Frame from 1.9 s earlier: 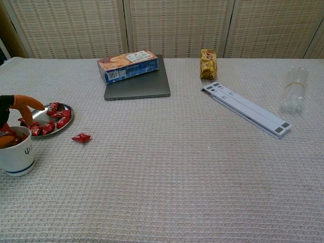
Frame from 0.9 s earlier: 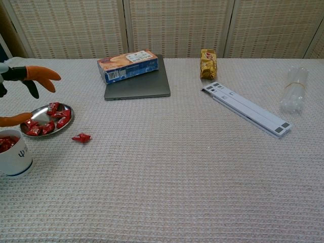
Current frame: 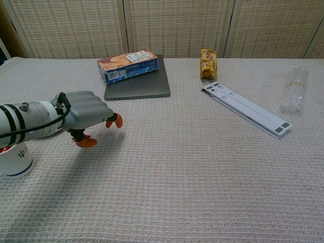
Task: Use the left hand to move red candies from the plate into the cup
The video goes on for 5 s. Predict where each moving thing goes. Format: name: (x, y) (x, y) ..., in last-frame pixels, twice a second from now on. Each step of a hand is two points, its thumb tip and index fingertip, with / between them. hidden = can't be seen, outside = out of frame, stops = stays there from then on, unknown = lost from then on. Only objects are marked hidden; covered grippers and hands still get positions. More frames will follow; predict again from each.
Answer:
red wrapped candy: (82, 138) (79, 137) (76, 138) (73, 138) (58, 125) (32, 128) (14, 131) (15, 132) (14, 135) (11, 137) (11, 137)
left robot hand with orange fingertips: (97, 142)/(119, 127) (81, 142)/(102, 129) (76, 144)/(94, 132) (74, 143)/(83, 136) (60, 130)/(66, 123) (34, 132)/(38, 126) (15, 136)/(22, 129) (7, 138)/(29, 124) (4, 132)/(37, 110) (20, 116)/(47, 95) (34, 118)/(54, 105)

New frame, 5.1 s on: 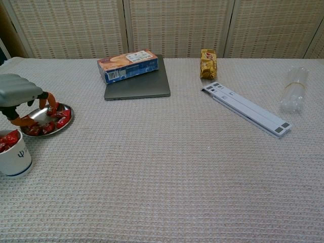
red wrapped candy: (28, 121) (28, 121) (27, 123) (27, 116) (11, 114) hidden (2, 139) (5, 142) (4, 143) stops
left robot hand with orange fingertips: (34, 121)/(54, 110) (30, 126)/(40, 119) (32, 126)/(35, 125) (36, 118)/(35, 117) (15, 118)/(16, 113) (0, 128)/(1, 121) (1, 143)/(7, 139) (4, 143)/(21, 135) (8, 131)/(36, 109) (30, 119)/(53, 100) (52, 121)/(70, 106)

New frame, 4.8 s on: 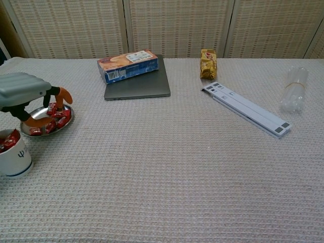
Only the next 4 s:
red wrapped candy: (51, 127) (51, 126) (51, 125) (47, 120) (39, 113) (23, 101) hidden (4, 139) (5, 142)
red wrapped candy: (63, 121) (63, 121) (62, 123) (59, 124) (56, 125) stops
left robot hand with orange fingertips: (52, 119)/(71, 103) (52, 124)/(69, 111) (53, 129)/(66, 119) (52, 126)/(59, 119) (47, 119)/(49, 116) (23, 115)/(22, 111) (1, 134)/(3, 130) (4, 142)/(12, 137) (5, 139)/(27, 120)

